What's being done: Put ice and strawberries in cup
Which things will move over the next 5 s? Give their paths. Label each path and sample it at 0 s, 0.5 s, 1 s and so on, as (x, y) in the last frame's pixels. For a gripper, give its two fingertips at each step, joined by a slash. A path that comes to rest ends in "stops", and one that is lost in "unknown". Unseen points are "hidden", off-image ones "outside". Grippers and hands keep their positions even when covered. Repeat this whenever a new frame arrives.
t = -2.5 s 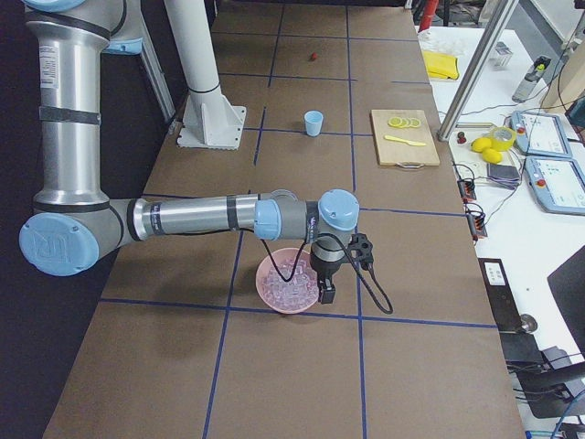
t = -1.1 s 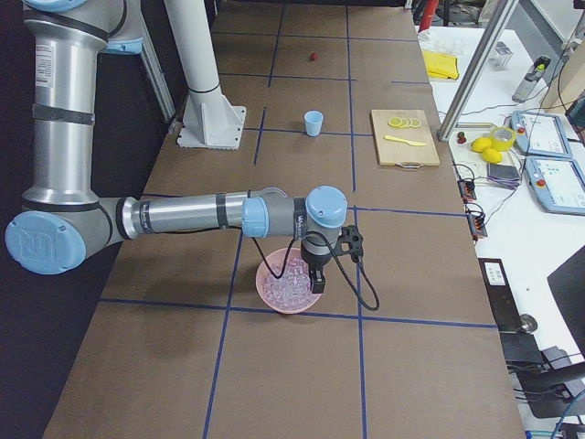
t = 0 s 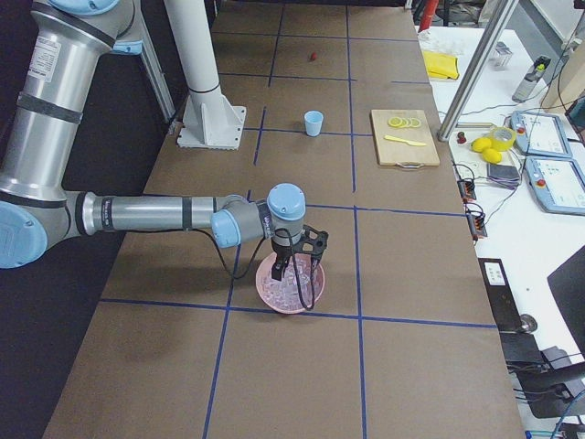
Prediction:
left gripper: (273, 278)/(280, 280) (272, 282)/(278, 284) (270, 286)/(277, 288) (270, 289)/(276, 291) (270, 290)/(277, 292) (270, 289)/(276, 291) (267, 284)/(274, 286) (266, 283)/(273, 285) (267, 283)/(273, 286) (268, 283)/(274, 286) (272, 274)/(278, 277)

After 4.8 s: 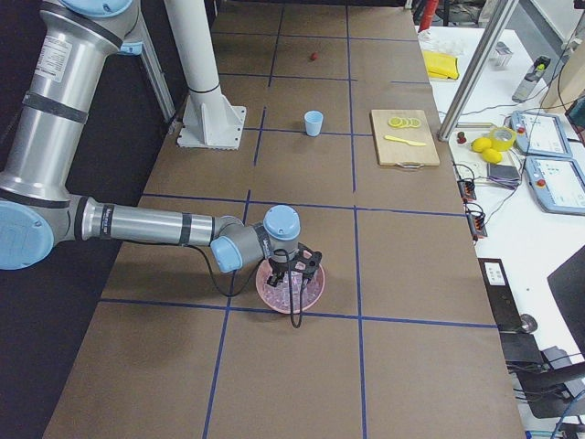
clear ice cube: (271, 284) (279, 264) (286, 244) (297, 203) (313, 139) (314, 120) (312, 112) hidden hidden hidden hidden
left gripper: (269, 284)/(274, 286) (276, 263)/(281, 266) (283, 243)/(289, 246) (294, 202)/(300, 205) (310, 138)/(317, 141) (311, 119)/(318, 122) (309, 112)/(315, 114) (307, 113)/(313, 116) (305, 115)/(311, 117) (307, 127)/(313, 129) (312, 146)/(318, 148)

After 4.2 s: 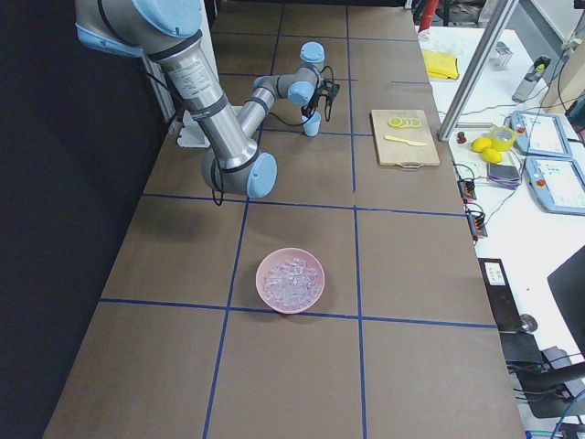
left gripper: (304, 115)/(310, 118) (309, 134)/(315, 137) (314, 154)/(320, 156) (312, 185)/(319, 187) (303, 230)/(310, 231) (294, 275)/(302, 275) (293, 298)/(300, 297) (294, 307)/(302, 306) (294, 306)/(301, 305) stops

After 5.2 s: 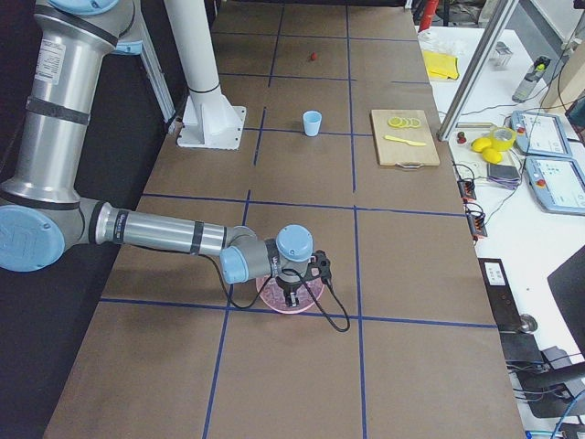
clear ice cube: (293, 304) (297, 300) (302, 281) (311, 225) (321, 170) (319, 141) (314, 119) hidden hidden hidden hidden
left gripper: (289, 306)/(296, 305) (293, 302)/(300, 301) (298, 281)/(305, 281) (308, 226)/(315, 226) (318, 170)/(324, 170) (316, 141)/(322, 142) (311, 119)/(317, 120) (309, 111)/(315, 113) (312, 123)/(318, 124) (319, 144)/(325, 146) (326, 166)/(333, 167)

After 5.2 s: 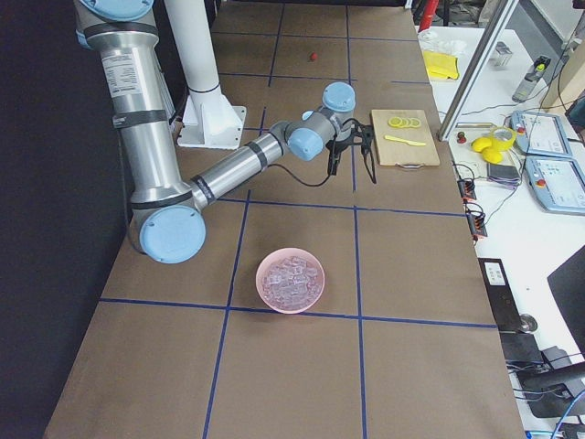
clear ice cube: (305, 289) (305, 289) hidden hidden hidden hidden (305, 289) (305, 289) (305, 280) (307, 258) (309, 237)
left gripper: (329, 174)/(335, 175) (312, 259)/(319, 259) (308, 277)/(315, 277) (306, 286)/(314, 286) (303, 293)/(312, 293) (303, 292)/(311, 292) (303, 291)/(311, 291) (301, 290)/(309, 290) (301, 281)/(309, 281) (303, 259)/(311, 259) (305, 238)/(312, 238)

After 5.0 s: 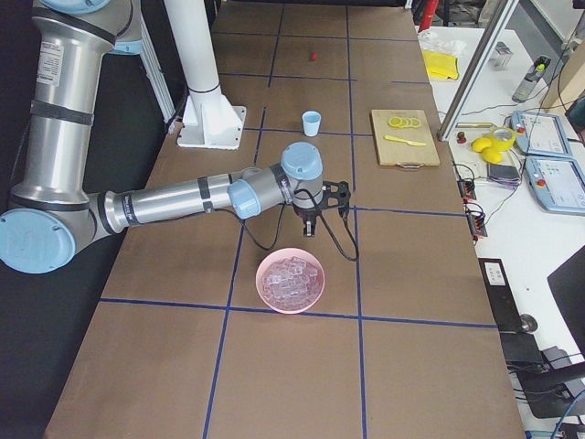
clear ice cube: (309, 235) (307, 189) (304, 144) (303, 107) hidden hidden hidden hidden hidden hidden hidden
left gripper: (305, 236)/(313, 236) (303, 190)/(310, 190) (301, 143)/(308, 145) (300, 107)/(307, 109) (302, 111)/(308, 113) (305, 116)/(310, 117) (311, 122)/(317, 124) (320, 129)/(326, 130) (329, 136)/(335, 137) (330, 174)/(337, 175) (331, 217)/(338, 217)

